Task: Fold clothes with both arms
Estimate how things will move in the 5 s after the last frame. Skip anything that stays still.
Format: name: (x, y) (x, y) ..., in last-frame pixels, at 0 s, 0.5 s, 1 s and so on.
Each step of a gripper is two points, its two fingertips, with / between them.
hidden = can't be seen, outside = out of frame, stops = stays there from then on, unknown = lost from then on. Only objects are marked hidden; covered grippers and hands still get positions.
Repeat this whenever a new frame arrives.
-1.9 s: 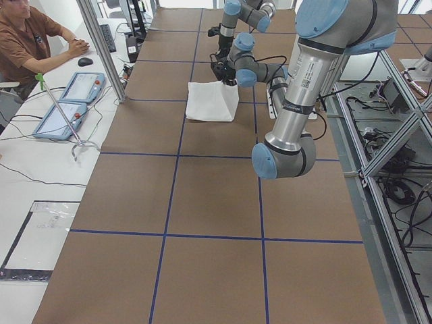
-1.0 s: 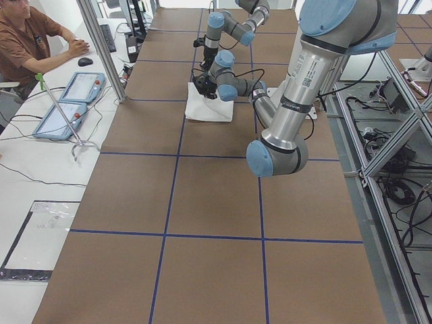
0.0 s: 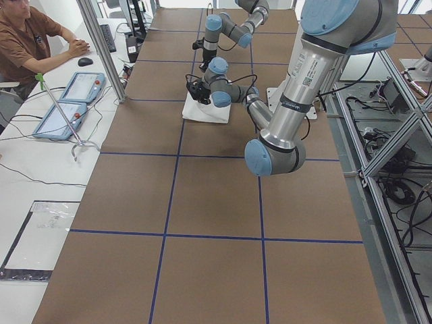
robot's left gripper: (198, 102)/(198, 101) (200, 102)/(198, 98) (202, 107)/(194, 93) (193, 114)/(187, 99) (182, 125)/(177, 109) (179, 126)/(174, 111) stops
robot's right gripper: (206, 78)/(207, 77) (204, 78)/(208, 76) (198, 75)/(208, 71) (200, 77)/(206, 71) (198, 79)/(201, 72) (193, 82)/(200, 76) (192, 86)/(198, 80) (194, 86)/(197, 84) (197, 85)/(197, 85) (198, 80)/(198, 79) (197, 77)/(200, 75)

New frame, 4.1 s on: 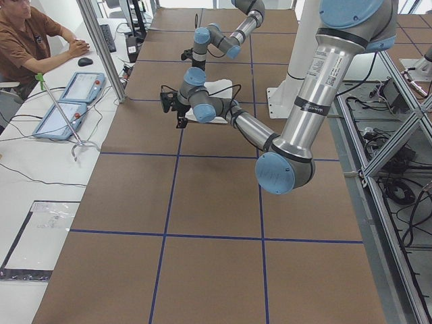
robot's left gripper: (178, 127)/(174, 112) (178, 126)/(174, 110) (177, 125)/(173, 109) (173, 124)/(170, 108) (152, 146)/(155, 128) (140, 184)/(151, 165) (146, 214)/(158, 192) (152, 234)/(160, 210) (167, 241)/(170, 216) (171, 243)/(173, 218) (173, 246)/(175, 221)
robot's right gripper: (197, 84)/(197, 84) (199, 79)/(199, 78) (194, 75)/(198, 72) (179, 56)/(186, 48) (174, 28)/(178, 20) (182, 10)/(183, 3) (195, 3)/outside (202, 5)/outside (205, 5)/outside (211, 4)/outside (215, 5)/outside

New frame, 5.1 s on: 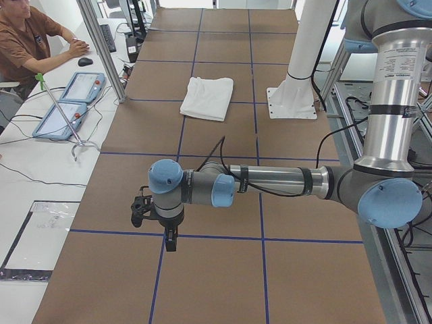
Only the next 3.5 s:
robot's left gripper: (173, 247)/(175, 221) (174, 248)/(176, 222) (174, 248)/(176, 223) (174, 249)/(177, 223) (177, 243)/(181, 219) (178, 239)/(183, 215) stops

